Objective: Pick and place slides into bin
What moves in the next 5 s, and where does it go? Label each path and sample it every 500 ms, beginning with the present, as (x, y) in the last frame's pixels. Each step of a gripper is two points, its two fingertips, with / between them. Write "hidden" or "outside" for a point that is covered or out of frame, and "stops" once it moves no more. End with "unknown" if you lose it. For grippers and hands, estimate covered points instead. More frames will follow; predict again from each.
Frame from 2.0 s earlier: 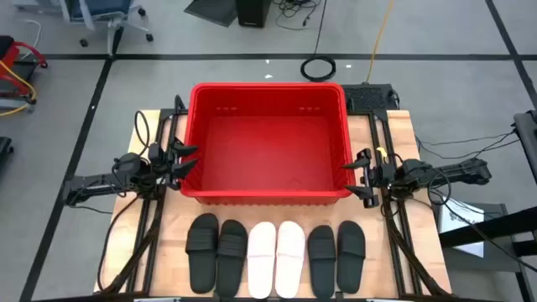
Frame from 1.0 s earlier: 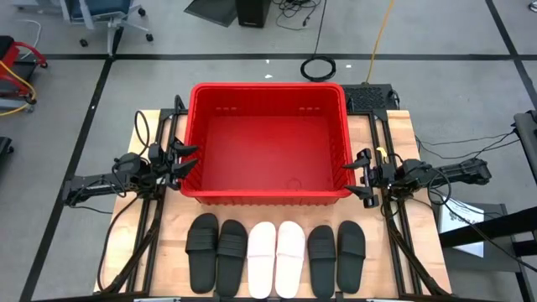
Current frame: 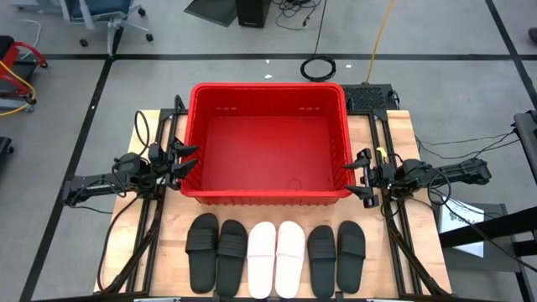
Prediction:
robot's left gripper: (198, 149)/(197, 162) (198, 149)/(197, 162) (198, 149)/(197, 162) (198, 149)/(197, 162) (192, 146)/(188, 156) (185, 142)/(174, 145) (182, 138)/(170, 139) (155, 119)/(139, 122) (125, 89)/(105, 102) (107, 79)/(79, 99) (104, 77)/(76, 97)
robot's right gripper: (343, 187)/(340, 170) (343, 187)/(340, 170) (343, 187)/(340, 170) (346, 184)/(341, 170) (364, 174)/(354, 162) (386, 156)/(371, 146) (385, 145)/(372, 138) (418, 128)/(400, 119) (475, 117)/(451, 94) (530, 134)/(489, 102) outside/(487, 179)

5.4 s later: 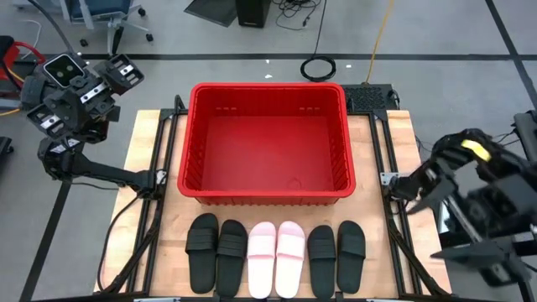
robot's left gripper: (105, 75)/(76, 94) (123, 73)/(96, 91) (129, 73)/(103, 91) (129, 73)/(103, 91) (129, 73)/(103, 91) (131, 74)/(106, 91) (133, 76)/(106, 92) (132, 78)/(105, 94) (129, 74)/(101, 89) (131, 74)/(104, 89) (131, 70)/(105, 86)
robot's right gripper: (433, 253)/(408, 214) (418, 257)/(417, 222) (431, 231)/(421, 195) (453, 218)/(428, 182) (357, 247)/(350, 221) (354, 257)/(351, 236) (345, 270)/(347, 252) (345, 262)/(349, 245) (349, 247)/(354, 232) (351, 240)/(353, 234) (355, 237)/(355, 236)

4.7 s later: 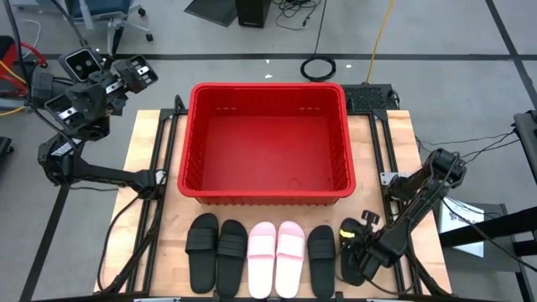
black slide sandal: (353, 252) (361, 255) (364, 252) (349, 223) (348, 169) (331, 131) (316, 112) (323, 111) (312, 115) (296, 121) (285, 126)
robot's left gripper: (131, 73)/(104, 89) (131, 69)/(105, 84) (131, 66)/(105, 82) (131, 64)/(105, 79) (131, 64)/(105, 79) (134, 68)/(107, 82) (136, 74)/(110, 89) (145, 62)/(122, 76) (162, 68)/(143, 81) stops
robot's right gripper: (352, 239)/(353, 237) (358, 240)/(358, 240) (347, 246)/(347, 246) (323, 209)/(322, 209) (334, 141)/(334, 141) (320, 100)/(321, 99) (314, 92)/(314, 91) (327, 92)/(327, 92) (311, 100)/(311, 99) (295, 107)/(295, 106) (281, 109)/(281, 108)

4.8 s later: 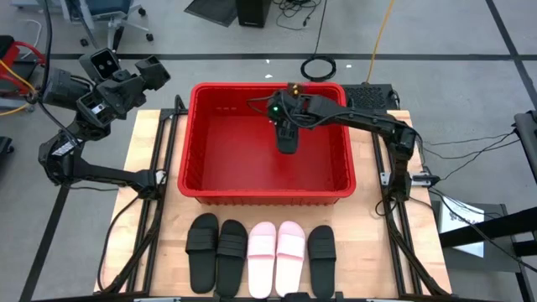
black slide sandal: (287, 124) (281, 128) (282, 134) (284, 135) (285, 136) (286, 138) stops
robot's left gripper: (161, 68)/(142, 81) (161, 68)/(141, 81) (161, 69)/(141, 82) (161, 69)/(141, 82) (161, 69)/(141, 82) (161, 69)/(141, 82) (161, 69)/(141, 82) (161, 72)/(141, 85) (161, 74)/(140, 87) (160, 77)/(139, 90) (160, 82)/(138, 95)
robot's right gripper: (283, 106)/(283, 105) (279, 112)/(279, 112) (282, 122)/(282, 122) (285, 125)/(285, 125) (285, 124)/(286, 124) (283, 128)/(283, 127) (281, 132)/(282, 125) (281, 130)/(283, 120) (282, 134)/(284, 124) (269, 122)/(274, 111) (274, 90)/(276, 79)

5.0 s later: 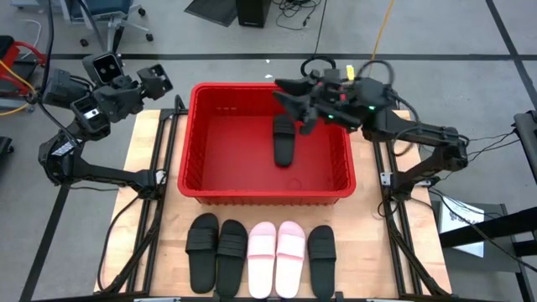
black slide sandal: (321, 261) (321, 261) (321, 261) (321, 261) (321, 261) (321, 261) (321, 261) (322, 256) (332, 262) (343, 271) (347, 215)
robot's left gripper: (160, 82)/(138, 95) (145, 81)/(118, 94) (137, 74)/(110, 89) (146, 76)/(121, 91) (163, 84)/(139, 98) (167, 85)/(144, 98) (166, 85)/(144, 99) (167, 85)/(143, 99) (166, 86)/(143, 99) (166, 87)/(141, 100) (154, 85)/(128, 97)
robot's right gripper: (274, 90)/(276, 79) (301, 117)/(293, 103) (356, 184)/(336, 165) (374, 256)/(352, 232) outside/(329, 284) (337, 277)/(333, 263) (327, 262)/(325, 250) (321, 238)/(320, 234) (325, 247)/(324, 247) (329, 264)/(329, 264) (341, 244)/(341, 244)

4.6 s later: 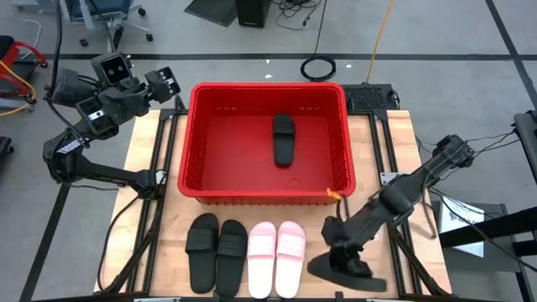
black slide sandal: (346, 273) (347, 201) (348, 129) (340, 79) (342, 45) (326, 58) (299, 99) (285, 137) (282, 156) (284, 161) (284, 161)
robot's left gripper: (165, 87)/(141, 100) (152, 85)/(125, 97) (151, 89)/(123, 102) (151, 91)/(124, 104) (152, 91)/(124, 105) (151, 97)/(123, 110) (151, 99)/(123, 113) (150, 106)/(122, 120) stops
robot's right gripper: (327, 270)/(327, 269) (352, 221)/(352, 221) (351, 97)/(352, 97) (353, 42)/(353, 42) (371, 14)/(371, 14) (319, 31)/(319, 31) (305, 82)/(305, 82) (284, 124)/(284, 124) (280, 139)/(280, 138) stops

